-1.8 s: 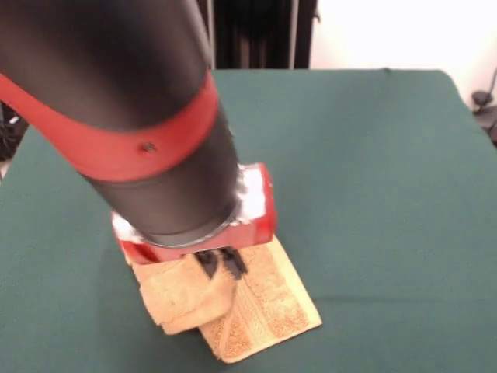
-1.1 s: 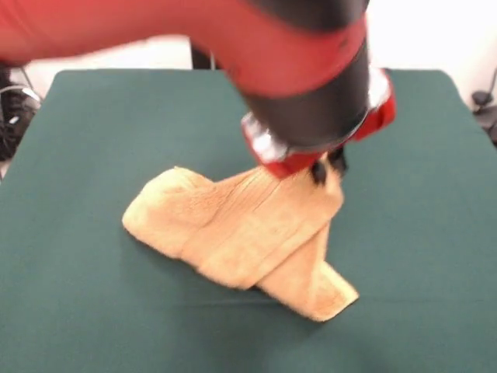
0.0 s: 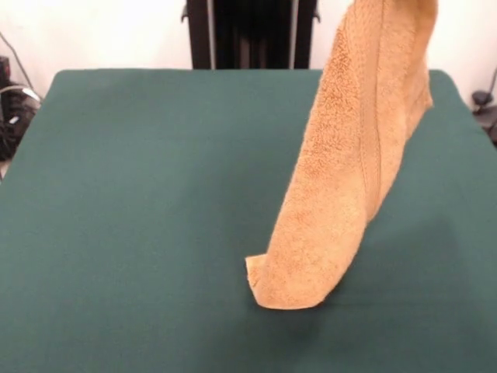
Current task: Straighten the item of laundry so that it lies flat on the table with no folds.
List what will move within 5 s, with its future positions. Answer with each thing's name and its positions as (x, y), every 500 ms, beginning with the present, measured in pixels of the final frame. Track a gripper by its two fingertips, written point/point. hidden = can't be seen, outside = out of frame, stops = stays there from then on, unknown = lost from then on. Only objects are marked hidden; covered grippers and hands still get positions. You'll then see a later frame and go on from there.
orange towel: (346, 152) (357, 128) (366, 60) (349, 21) (367, 28) (377, 71) (352, 135) (338, 134) (338, 85) (299, 27) (382, 36)

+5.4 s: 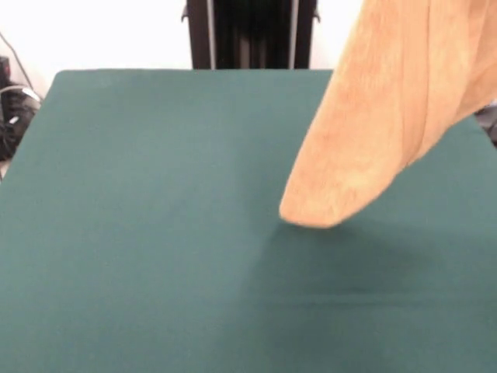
orange towel: (404, 70) (369, 198) (363, 231) (360, 217) (328, 189) (273, 167) (230, 165) (291, 136) (299, 152) (311, 128) (258, 159)
black two-finger gripper: outside (369, 50)/(403, 45) (340, 104)/(372, 102) (338, 90)/(371, 89) outside outside (189, 3)/(220, 2) outside outside outside outside

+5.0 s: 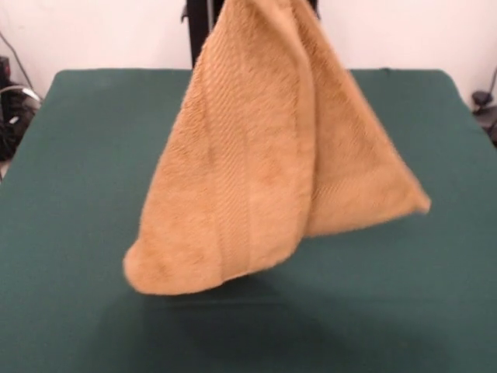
orange towel: (258, 159) (245, 193) (256, 207) (268, 213) (284, 207) (283, 197) (273, 194) (264, 194) (252, 188) (248, 193) (244, 197)
black two-finger gripper: outside (224, 28)/(259, 26) (241, 52)/(277, 53) (274, 59)/(311, 59) (319, 53)/(351, 47) (333, 43)/(359, 37) (322, 47)/(346, 40) (305, 55)/(325, 51) (283, 53)/(303, 49) (254, 64)/(273, 62) (230, 76)/(248, 76)

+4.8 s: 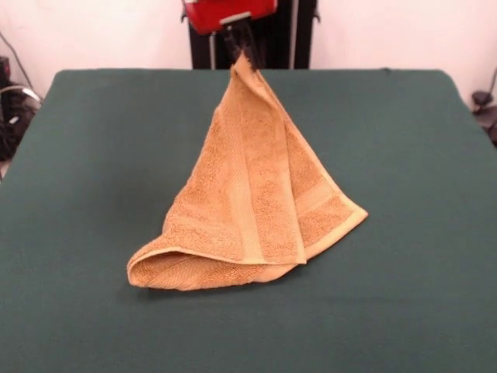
orange towel: (245, 196) (242, 198) (236, 202) (216, 198) (203, 195) (204, 198) (205, 205) (203, 207) (163, 193) (85, 155) (78, 152)
black two-finger gripper: (238, 71)/(257, 71) (218, 84)/(235, 83) (186, 100)/(203, 100) (139, 107)/(156, 107) (113, 112)/(130, 112) (117, 126)/(134, 125) (114, 164)/(132, 163) (84, 176)/(102, 176) (66, 183)/(85, 183) outside (5, 28)/(24, 26)

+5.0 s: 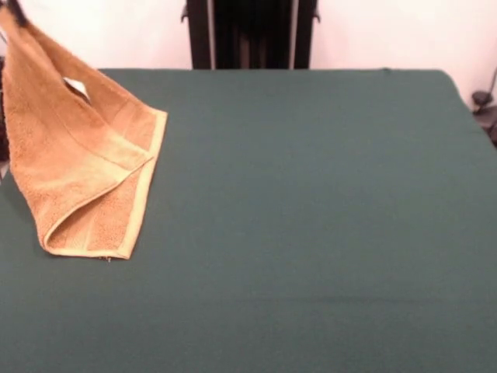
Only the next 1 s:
orange towel: (78, 152) (84, 152) (92, 154)
black two-finger gripper: (5, 28)/(24, 26) (85, 37)/(104, 36) (123, 48)/(142, 48)

